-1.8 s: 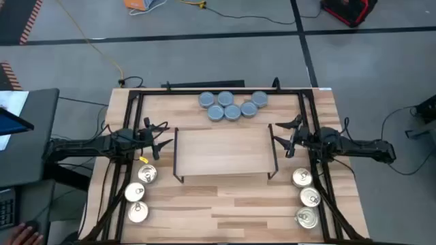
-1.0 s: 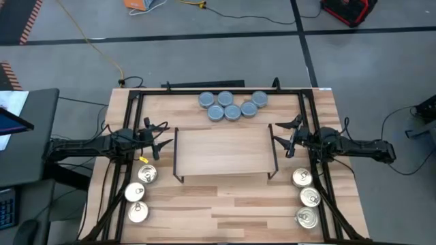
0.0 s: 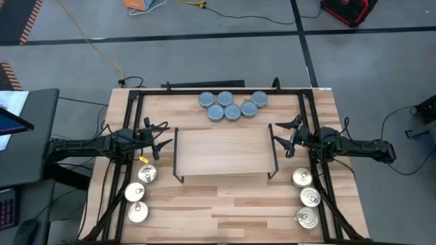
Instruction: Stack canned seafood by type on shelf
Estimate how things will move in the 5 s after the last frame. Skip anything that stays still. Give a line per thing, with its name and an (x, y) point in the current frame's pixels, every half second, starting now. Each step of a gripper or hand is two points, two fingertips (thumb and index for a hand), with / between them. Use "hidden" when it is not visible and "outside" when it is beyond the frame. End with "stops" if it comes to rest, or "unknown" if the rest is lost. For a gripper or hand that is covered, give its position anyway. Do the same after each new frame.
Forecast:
robot's left gripper: (170, 129)/(173, 139) (170, 129)/(173, 139) (172, 131)/(174, 141) (169, 124)/(172, 131) (168, 122)/(171, 128) (169, 131)/(169, 140) (177, 146)/(175, 158) (183, 156)/(181, 169) (188, 110)/(191, 117) (198, 97)/(201, 102) (197, 96)/(200, 100)
robot's right gripper: (272, 137)/(275, 125) (272, 137)/(275, 125) (272, 137)/(275, 125) (272, 137)/(275, 125) (272, 135)/(274, 126) (286, 124)/(288, 113) (281, 118)/(284, 107) (272, 116)/(276, 105) (264, 112)/(270, 104) (262, 98)/(268, 91) (264, 104)/(268, 95)

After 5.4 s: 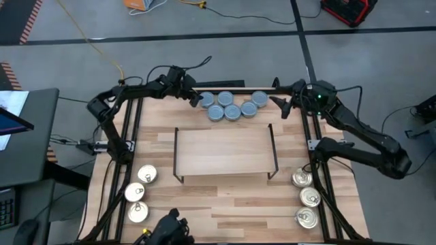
small blue can: (206, 99) (205, 100) (204, 101) (201, 102) (194, 106) (186, 111) (184, 113) (185, 110) (186, 105) stops
robot's left gripper: (200, 94)/(203, 98) (198, 95)/(201, 99) (199, 96)/(203, 101) (191, 105)/(193, 110) (179, 104)/(183, 109) (178, 103)/(182, 107) (179, 107)/(181, 109) (177, 107)/(177, 107) (173, 108)/(173, 108) (174, 103)/(174, 104) (179, 93)/(181, 105)

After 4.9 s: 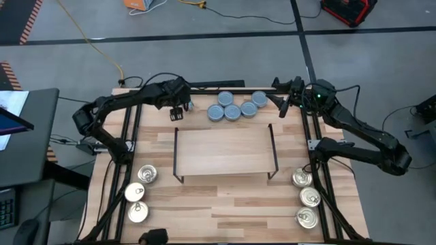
small blue can: (187, 105) hidden hidden hidden hidden hidden hidden hidden (198, 146) (195, 149) (193, 149)
human hand: outside (168, 244)/(163, 233) (174, 244)/(173, 230) (174, 242)/(174, 225) (173, 242)/(172, 227) (171, 243)/(167, 234) (174, 244)/(170, 237) (178, 244)/(174, 238) outside outside outside
robot's left gripper: (177, 94)/(179, 106) (187, 97)/(185, 109) (192, 98)/(187, 110) (193, 97)/(188, 108) (189, 102)/(184, 110) (184, 105)/(181, 110) (185, 106)/(183, 110) (204, 92)/(203, 98) (203, 134)/(203, 138) (198, 147)/(198, 151) (200, 133)/(202, 142)
robot's right gripper: (266, 94)/(271, 84) (265, 95)/(270, 85) (265, 95)/(270, 86) (263, 99)/(267, 89) (262, 101)/(266, 90) (262, 101)/(266, 90) (263, 99)/(267, 89) (263, 100)/(267, 89) (265, 102)/(269, 91) (263, 107)/(266, 95) (263, 107)/(266, 95)

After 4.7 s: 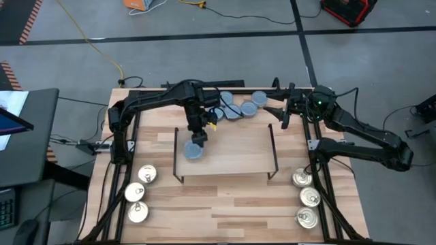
small blue can: (215, 113) (215, 113) (215, 113) (215, 113) (215, 113) (215, 113) (215, 113) (211, 113) (204, 112) (199, 109) (194, 105)
human hand: outside outside outside outside (186, 240)/(186, 224) (189, 241)/(189, 228) (192, 244)/(191, 235) (191, 244)/(188, 236) outside outside outside
robot's left gripper: (199, 141)/(201, 147) (204, 121)/(206, 131) (207, 90)/(211, 95) (207, 91)/(211, 97) (205, 90)/(208, 96) (212, 87)/(214, 93) (214, 101)/(215, 107) (207, 105)/(208, 109) (198, 110)/(199, 110) (190, 108)/(190, 108) (185, 95)/(185, 96)

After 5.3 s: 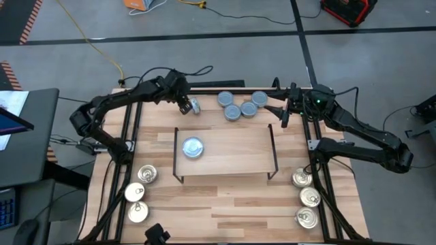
small blue can: (195, 106) (196, 108) (197, 109) (197, 108) (197, 108) hidden hidden (215, 101) (210, 126) (203, 140) (196, 144)
human hand: outside outside (180, 244)/(175, 238) (188, 244)/(187, 235) (191, 244)/(191, 234) (192, 243)/(189, 233) (193, 243)/(188, 233) outside outside outside outside
robot's left gripper: (184, 93)/(188, 99) (187, 95)/(192, 103) (195, 98)/(191, 106) (198, 100)/(189, 109) (202, 104)/(193, 112) (201, 108)/(191, 115) (194, 107)/(190, 110) (208, 93)/(207, 99) (209, 128)/(209, 132) (204, 131)/(204, 135) (190, 139)/(190, 143)

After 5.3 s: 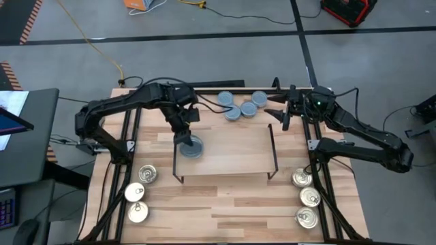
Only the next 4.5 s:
robot's left gripper: (191, 141)/(191, 146) (193, 136)/(195, 141) (193, 131)/(195, 139) (191, 108)/(193, 121) (205, 93)/(208, 100) (217, 99)/(219, 104) (220, 96)/(219, 103) (219, 100)/(216, 106) (217, 102)/(216, 103) (212, 105)/(212, 105)

